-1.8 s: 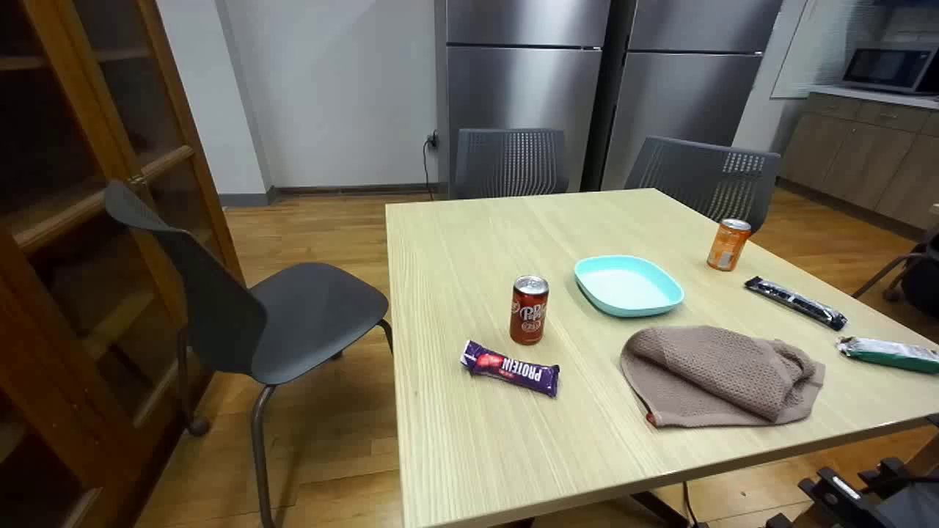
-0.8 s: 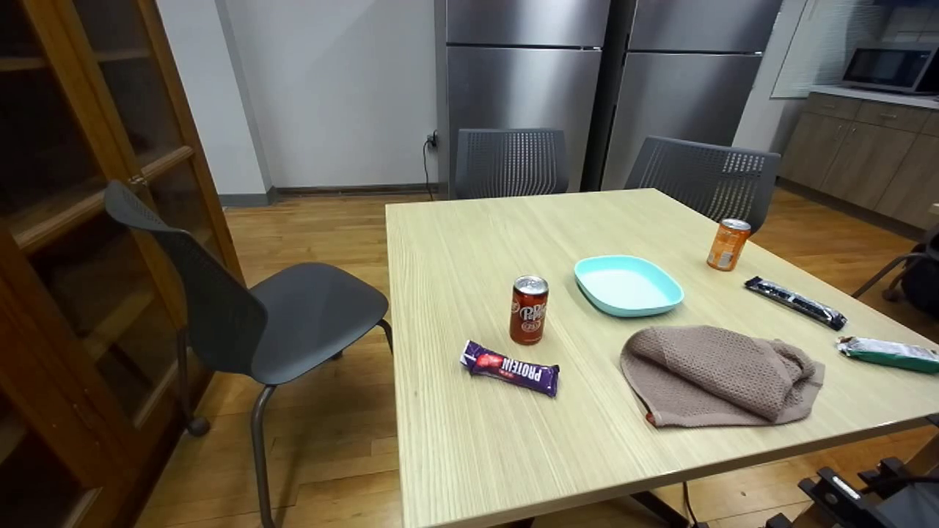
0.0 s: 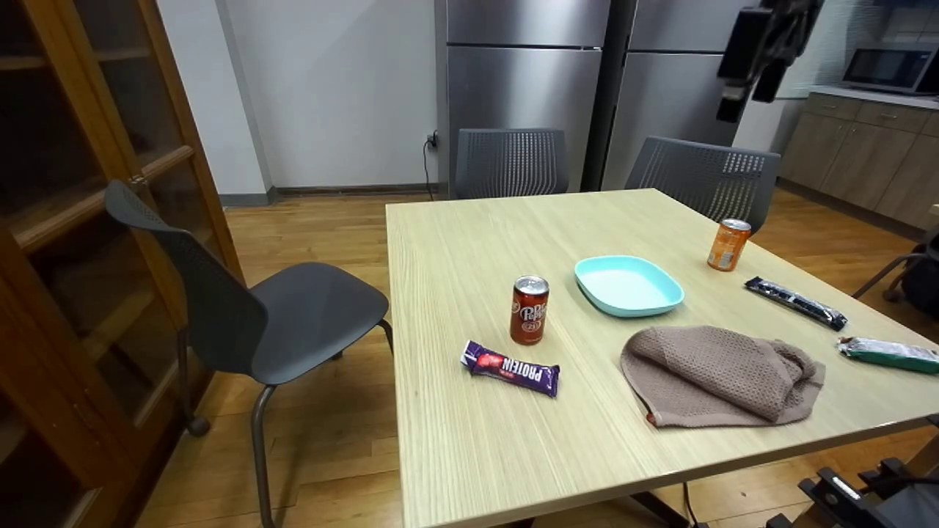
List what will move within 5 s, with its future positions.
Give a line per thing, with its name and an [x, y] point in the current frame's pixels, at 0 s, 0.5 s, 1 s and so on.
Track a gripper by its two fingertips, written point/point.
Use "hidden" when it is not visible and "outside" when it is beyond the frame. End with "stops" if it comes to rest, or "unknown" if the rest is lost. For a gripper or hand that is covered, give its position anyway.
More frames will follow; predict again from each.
gripper: [757, 100]/[728, 120] [664, 160]/[640, 186] [641, 180]/[618, 207] [638, 181]/[615, 208] [576, 210]/[554, 239] [531, 262]/[513, 292] [510, 284]/[496, 319] [517, 309]/[504, 346] [515, 324]/[507, 363] [508, 333]/[503, 374] [509, 345]/[504, 387]

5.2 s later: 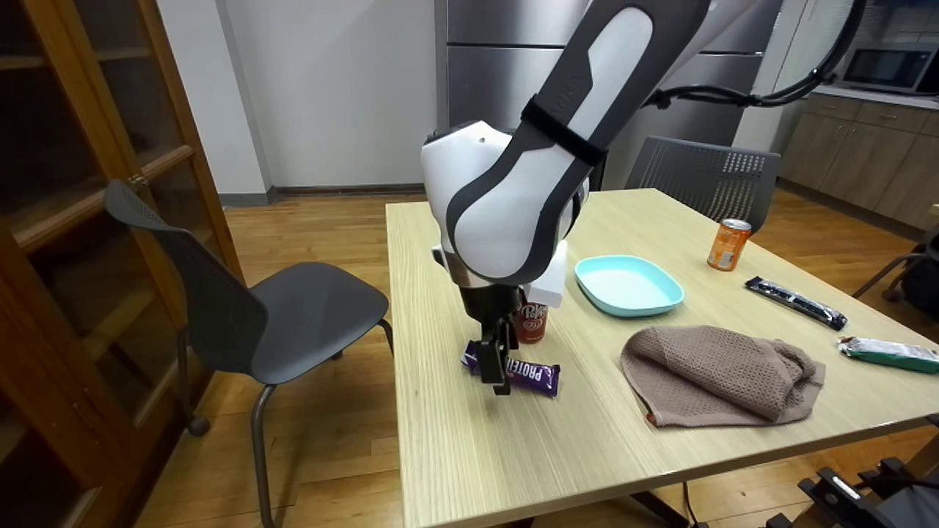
purple protein bar: [511, 368] [503, 358] [496, 349] [482, 324] [489, 255] [519, 214] [563, 220] [607, 236] [624, 249] [613, 255] [600, 268]
gripper: [509, 348]/[504, 389] [510, 361]/[508, 383] [504, 354]/[503, 360] [483, 323]/[482, 328] [489, 257]/[487, 261] [518, 215]/[515, 216] [564, 224]/[559, 224] [607, 236]/[603, 236] [626, 251]/[621, 251] [614, 254]/[609, 254] [601, 270]/[596, 270]

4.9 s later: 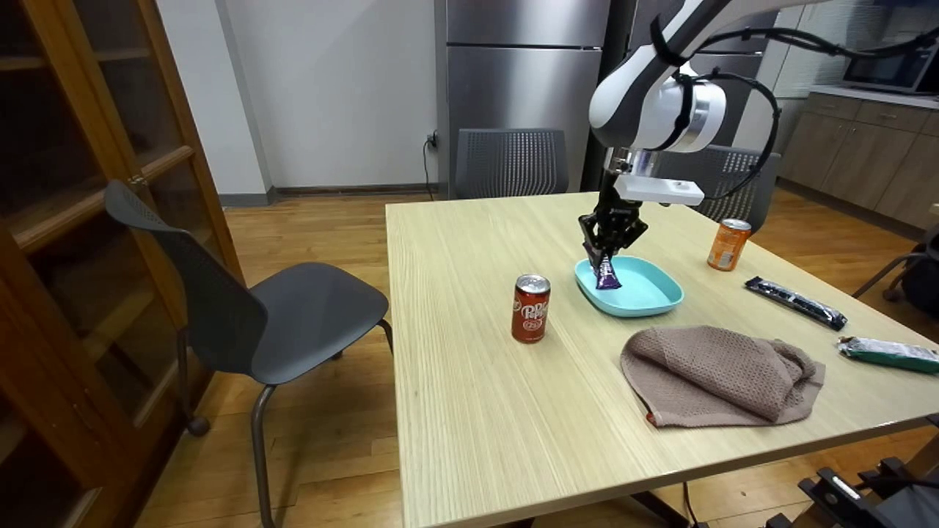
purple protein bar: [602, 265] [597, 275] [597, 281] stops
gripper: [603, 265]/[598, 265] [598, 274]/[593, 274] [603, 278]/[596, 278] [602, 250]/[573, 253] [578, 221]/[540, 230] [581, 222]/[543, 231] [581, 222]/[542, 231] [610, 215]/[567, 221] [687, 205]/[640, 210] [736, 211]/[688, 216] [771, 233]/[726, 243]

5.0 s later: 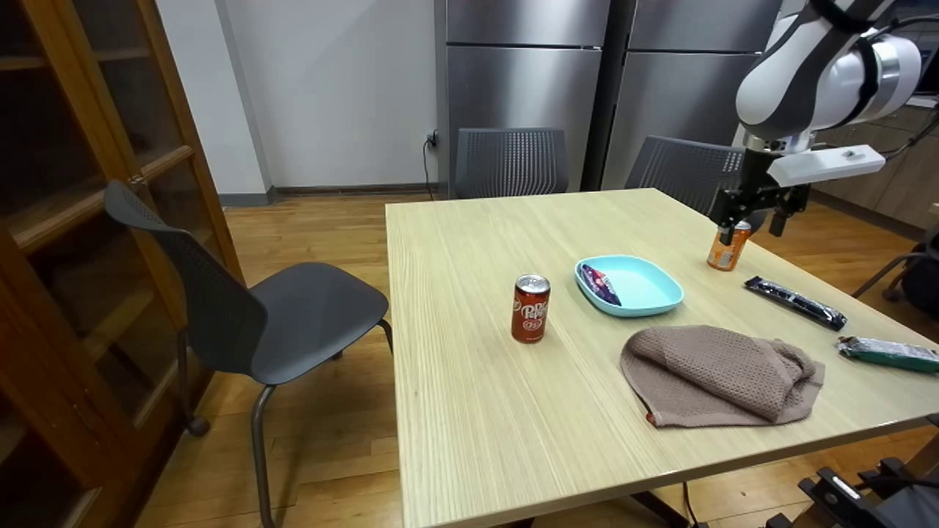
gripper: [771, 233]/[726, 243] [790, 252]/[757, 268] [796, 273]/[767, 288] [793, 272]/[764, 287] [795, 276]/[766, 291] [804, 286]/[775, 302] [802, 288]/[776, 305] [802, 291]/[777, 308] [801, 294]/[783, 308] [791, 300]/[784, 305] [796, 293]/[788, 298]

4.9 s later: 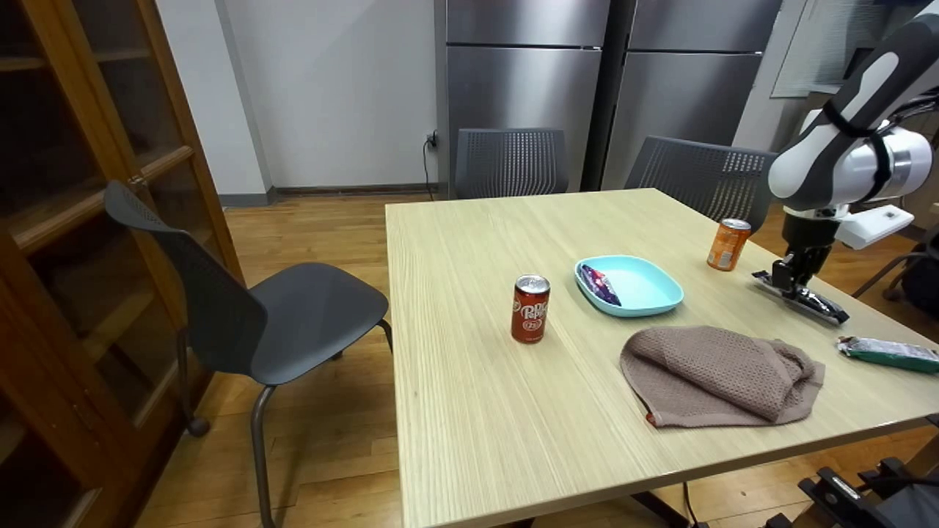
black snack bar: [801, 296] [785, 284] [748, 282] [713, 275] [684, 264] [657, 263] [636, 276] [628, 279] [624, 283] stops
gripper: [796, 295]/[788, 300] [780, 283]/[773, 287] [744, 280]/[737, 285] [707, 275]/[700, 280] [680, 265]/[674, 269] [654, 264]/[647, 268] [632, 276]/[624, 279] [626, 278]/[617, 280] [633, 273]/[609, 277] [662, 268]/[632, 279] [702, 266]/[677, 284]

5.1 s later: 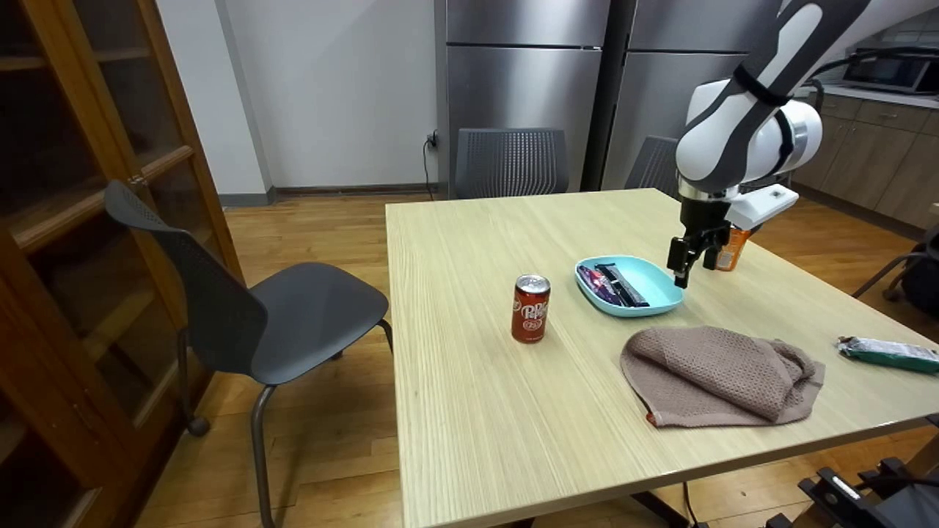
gripper: [706, 268]/[682, 286] [749, 277]/[726, 296] [813, 272]/[795, 292] [860, 278]/[859, 304] [864, 291]/[871, 319] [867, 300]/[880, 328] [885, 324]/[916, 354] [886, 331]/[922, 361] [866, 330]/[905, 361] [861, 334]/[902, 365] [862, 334]/[888, 355]

